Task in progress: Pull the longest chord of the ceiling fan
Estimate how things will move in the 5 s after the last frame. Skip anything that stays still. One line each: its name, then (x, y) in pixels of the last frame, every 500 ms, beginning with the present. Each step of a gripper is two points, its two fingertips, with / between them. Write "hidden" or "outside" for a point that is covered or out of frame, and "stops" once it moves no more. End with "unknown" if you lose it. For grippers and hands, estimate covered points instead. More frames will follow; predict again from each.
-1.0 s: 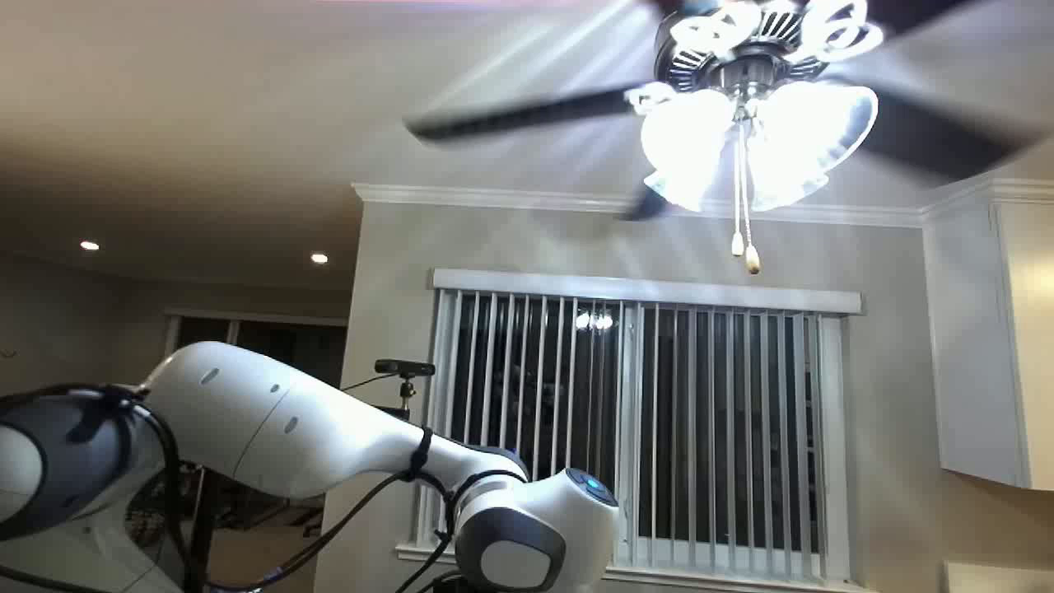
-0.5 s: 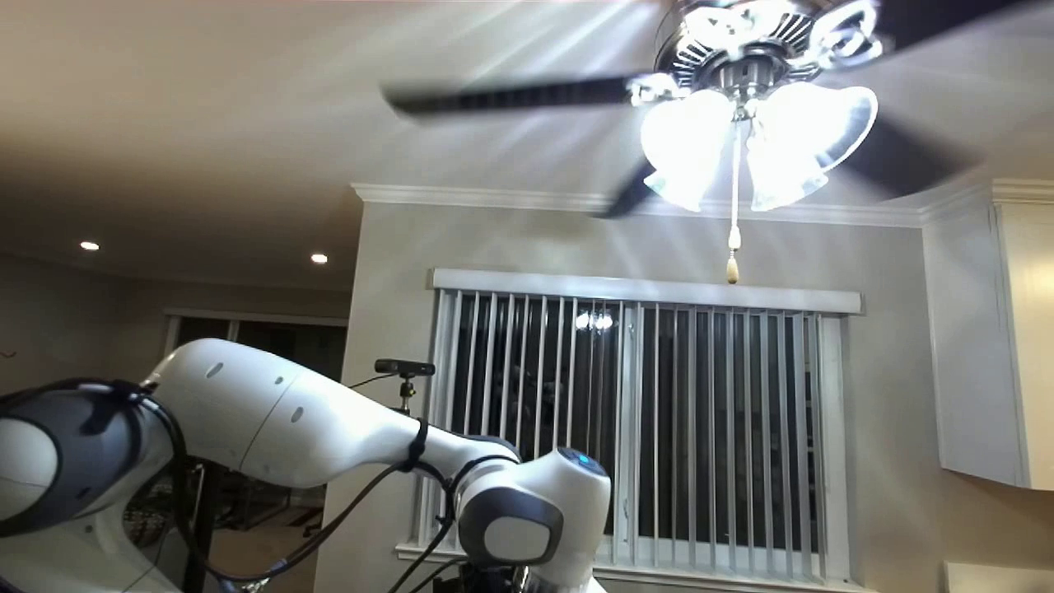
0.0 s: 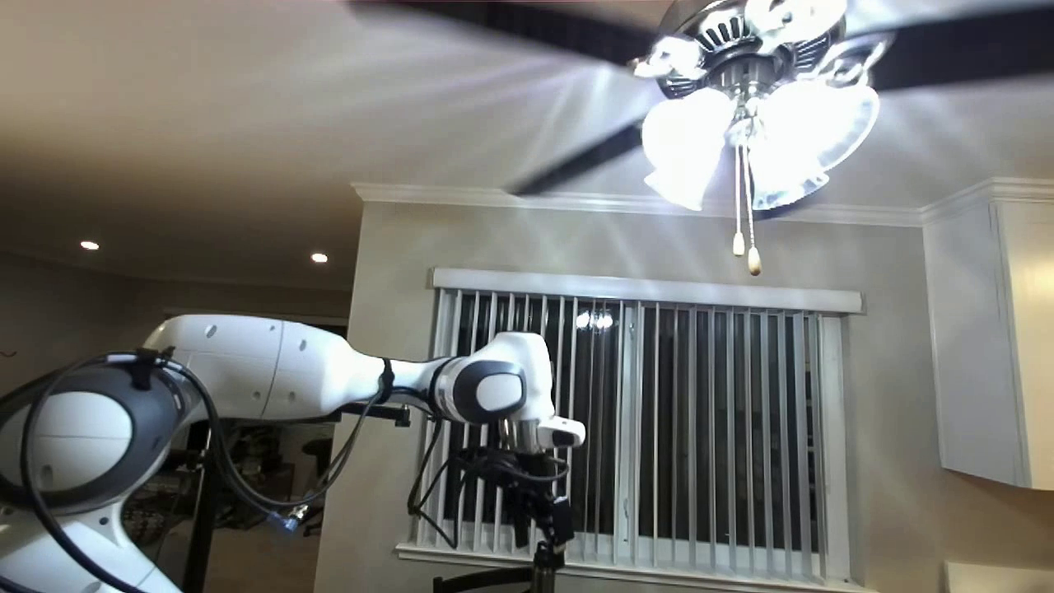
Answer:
black robot gripper: (522, 547)/(558, 563) (578, 422)/(614, 420) (631, 360)/(667, 347) (662, 337)/(697, 316) (690, 324)/(724, 297) (731, 286)/(765, 255) (734, 268)/(763, 237) (742, 260)/(766, 230) (748, 258)/(768, 236) (755, 253)/(766, 243) (757, 253)/(763, 249)

